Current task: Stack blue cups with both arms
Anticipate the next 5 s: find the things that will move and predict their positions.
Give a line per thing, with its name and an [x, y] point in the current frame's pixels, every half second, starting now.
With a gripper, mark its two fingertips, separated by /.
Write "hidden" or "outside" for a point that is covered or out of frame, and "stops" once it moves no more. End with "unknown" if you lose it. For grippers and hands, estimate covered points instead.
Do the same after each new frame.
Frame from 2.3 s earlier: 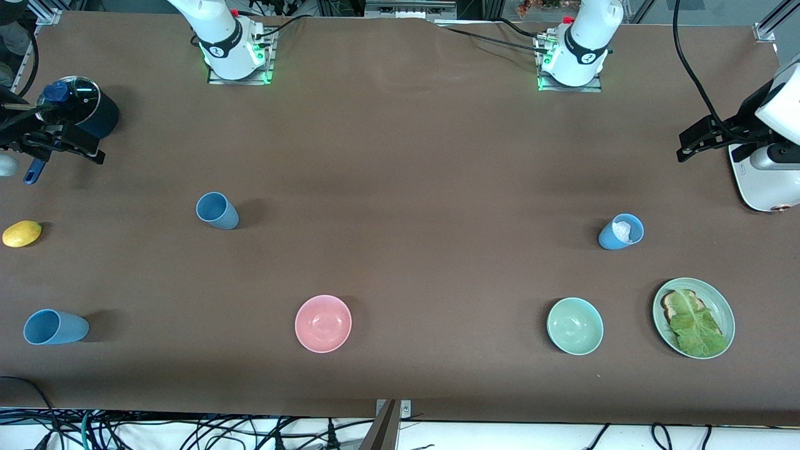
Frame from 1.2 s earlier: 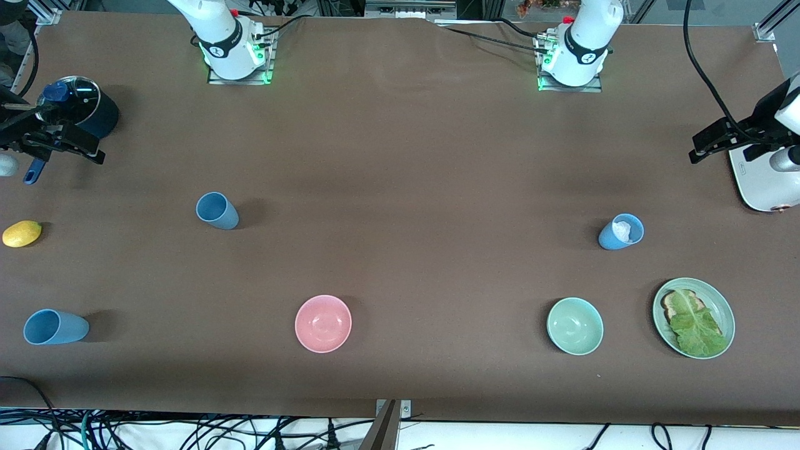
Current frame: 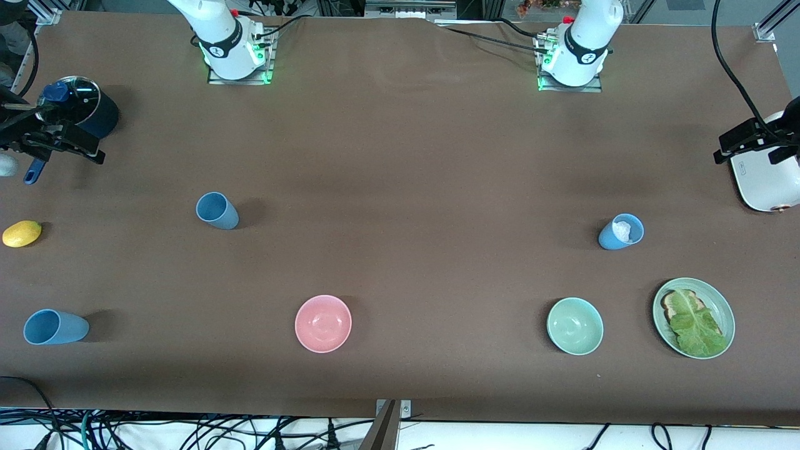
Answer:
robot's left gripper: [717, 159]/[768, 159] [716, 175]/[767, 176] [710, 196]/[759, 198] [688, 224]/[732, 225] [671, 230]/[713, 232] [657, 233]/[697, 236] [644, 232]/[682, 234] [633, 229]/[670, 232] [634, 226]/[670, 231] [628, 226]/[662, 230] [618, 225]/[650, 228]
robot's right gripper: [51, 157]/[100, 160] [51, 157]/[100, 160] [51, 157]/[100, 160] [57, 160]/[105, 162] [88, 175]/[134, 175] [142, 205]/[181, 204] [170, 209]/[205, 208] [171, 209]/[205, 209] [173, 209]/[207, 209] [183, 210]/[205, 210] [195, 210]/[197, 210]

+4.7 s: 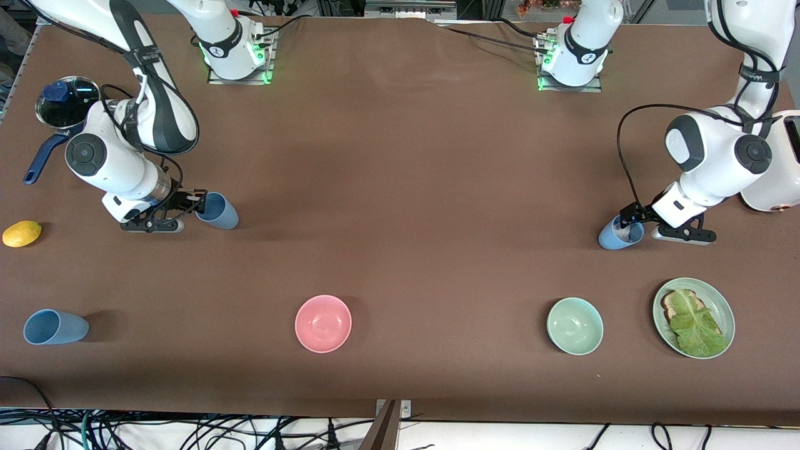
blue cup: [218, 210] [214, 211] [212, 204] [208, 197] [202, 191] [199, 189] [198, 189] [198, 189] [219, 188] [243, 187] [268, 186]
blue cup: [621, 231] [621, 231] [621, 228] [621, 227] [617, 230] [583, 227] [515, 211] [443, 194] [400, 200] [399, 210] [398, 220]
robot's left gripper: [624, 225]/[657, 230] [617, 226]/[648, 228] [623, 229]/[636, 230] [630, 231]/[632, 231] [633, 234]/[635, 234] [594, 231]/[596, 231] [524, 210]/[526, 209] [454, 190]/[456, 190] [411, 196]/[413, 196] [407, 215]/[409, 214] [404, 220]/[410, 216]
robot's right gripper: [188, 210]/[201, 210] [195, 210]/[197, 210] [198, 206]/[199, 206] [188, 194]/[190, 195] [179, 188]/[181, 188] [178, 187]/[180, 187] [174, 187]/[176, 187] [175, 187]/[177, 187] [197, 183]/[199, 184] [212, 181]/[214, 181] [244, 178]/[246, 179]

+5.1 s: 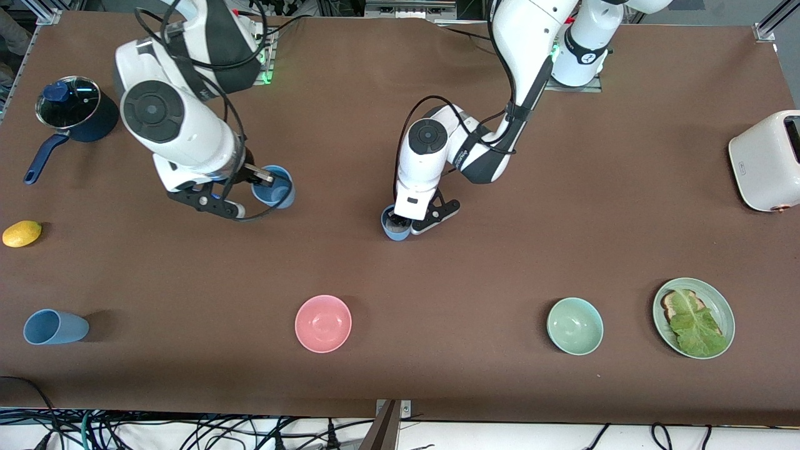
blue cup: [274, 186] [316, 197] [357, 208] [392, 217] stops
robot's left gripper: [402, 222]/[413, 216] [404, 223]/[433, 205] [449, 217]/[481, 197] [540, 221]/[580, 209] [624, 214]/[668, 213] [675, 202]/[721, 208] [693, 190]/[742, 199] [711, 170]/[763, 179] [708, 146]/[760, 155] [699, 142]/[751, 153] [671, 143]/[722, 151]
robot's right gripper: [255, 181]/[257, 181] [315, 201]/[317, 202] [351, 209]/[353, 210] [374, 205]/[376, 206] [380, 204]/[382, 205] [380, 205]/[382, 206] [380, 205]/[381, 206] [375, 204]/[386, 210] [358, 203]/[392, 219] [303, 213]/[343, 223] [228, 220]/[270, 227]

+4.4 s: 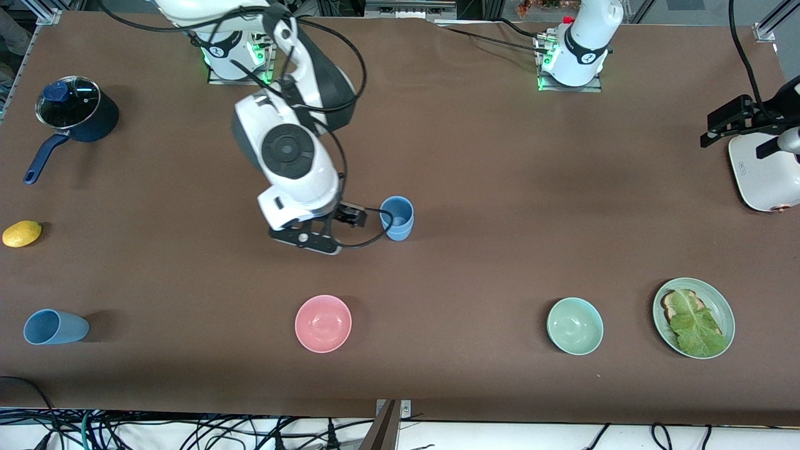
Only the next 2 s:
robot's left gripper: [703, 142]/[755, 153] [672, 143]/[723, 151] [667, 143]/[718, 150] [672, 144]/[723, 150] [681, 145]/[735, 150]
robot's right gripper: [312, 213]/[351, 223] [241, 219]/[282, 227] [109, 181]/[154, 184] [64, 111]/[112, 116] [65, 130]/[112, 134]

